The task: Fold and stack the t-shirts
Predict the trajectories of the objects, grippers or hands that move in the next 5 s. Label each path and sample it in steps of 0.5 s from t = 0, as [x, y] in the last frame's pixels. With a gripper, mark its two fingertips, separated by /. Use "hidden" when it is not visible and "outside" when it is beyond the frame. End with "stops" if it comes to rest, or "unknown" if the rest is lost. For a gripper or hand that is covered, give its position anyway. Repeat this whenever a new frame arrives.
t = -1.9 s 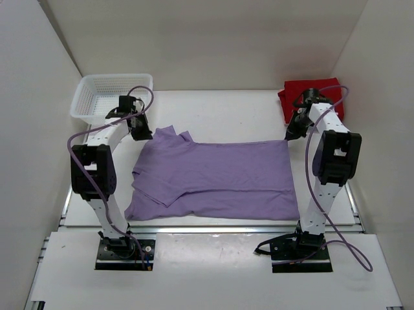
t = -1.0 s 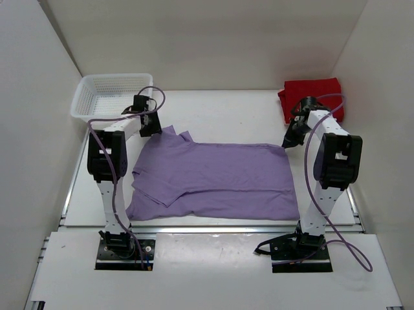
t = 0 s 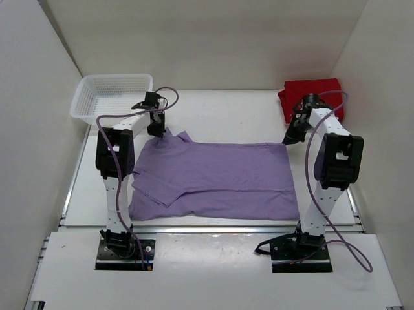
purple t-shirt: [212, 179] [212, 181] [213, 187] [213, 191] [213, 191] [213, 192] [213, 193] [212, 193] [212, 193] [216, 188] [218, 178]
robot's left gripper: [161, 137]/[161, 137] [155, 141]/[155, 141] [153, 160]/[153, 160] [150, 167]/[150, 167] [147, 170]/[147, 170] [145, 174]/[145, 174] [145, 180]/[145, 180] [137, 177]/[147, 174] [153, 173]/[161, 170] [172, 167]/[179, 164] [196, 133]/[201, 131]
robot's right gripper: [283, 144]/[283, 144] [289, 156]/[289, 156] [287, 168]/[287, 168] [294, 174]/[294, 174] [292, 176]/[292, 176] [292, 180]/[292, 180] [293, 185]/[293, 185] [297, 183]/[303, 185] [274, 171]/[276, 171] [268, 188]/[270, 189] [252, 205]/[255, 206]

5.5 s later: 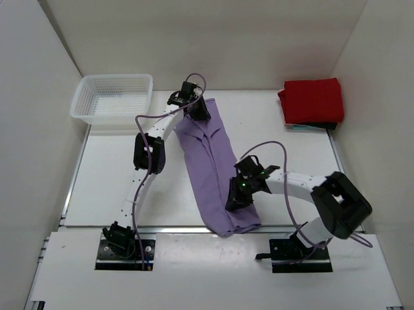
purple t-shirt: [215, 168] [208, 163] [207, 161] [207, 161] [207, 162] [204, 163] [203, 155] [201, 143] stops
robot's left gripper: [205, 120]/[209, 118] [201, 103]/[202, 102] [197, 115]/[205, 113] [187, 214]/[198, 212] [196, 220]/[202, 219] [188, 228]/[188, 228] [183, 191]/[183, 191] [179, 153]/[179, 153] [176, 134]/[184, 128] [172, 174]/[182, 168] [179, 179]/[188, 173]
robot's right gripper: [226, 208]/[229, 209] [210, 196]/[217, 195] [236, 172]/[248, 172] [244, 212]/[254, 213] [241, 216]/[243, 216] [239, 230]/[239, 230] [235, 198]/[235, 198] [225, 144]/[225, 144] [225, 136]/[233, 136] [234, 168]/[244, 171] [221, 176]/[229, 180]

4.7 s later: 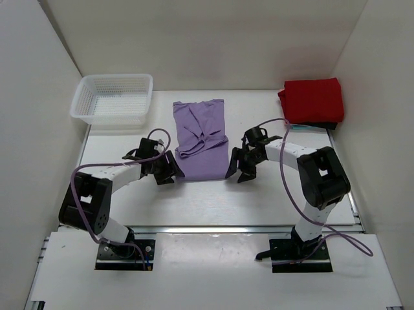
purple t-shirt: [201, 141] [201, 141] [201, 137] [203, 155] [204, 165] [201, 152] [201, 152] [201, 152] [206, 150] [261, 118] [299, 101]
robot's left gripper: [173, 181]/[184, 175] [184, 177]/[184, 177] [183, 162]/[183, 162] [180, 192]/[180, 192] [180, 192]/[180, 191] [172, 137]/[184, 125] [175, 139]/[188, 128] [177, 155]/[192, 144] [174, 154]/[189, 144] [171, 153]/[186, 144] [173, 159]/[189, 151]
robot's right gripper: [227, 177]/[236, 181] [224, 179]/[224, 179] [229, 166]/[229, 166] [234, 204]/[234, 204] [234, 189]/[234, 189] [228, 119]/[233, 123] [226, 137]/[238, 142] [211, 144]/[223, 151] [220, 145]/[220, 145] [273, 109]/[274, 109] [310, 96]/[311, 96]

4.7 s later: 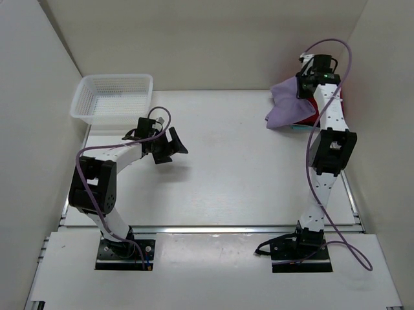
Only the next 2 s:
purple t-shirt: [292, 103] [304, 98] [311, 101] stops
robot's left gripper: [172, 160]/[187, 152] [172, 159]/[188, 152] [172, 160]/[188, 154] [170, 162]/[187, 157] [168, 168]/[185, 160]
robot's right gripper: [297, 97]/[298, 97] [316, 93]/[318, 93] [332, 86]/[342, 86] [321, 77]/[344, 78] [256, 157]/[279, 155]

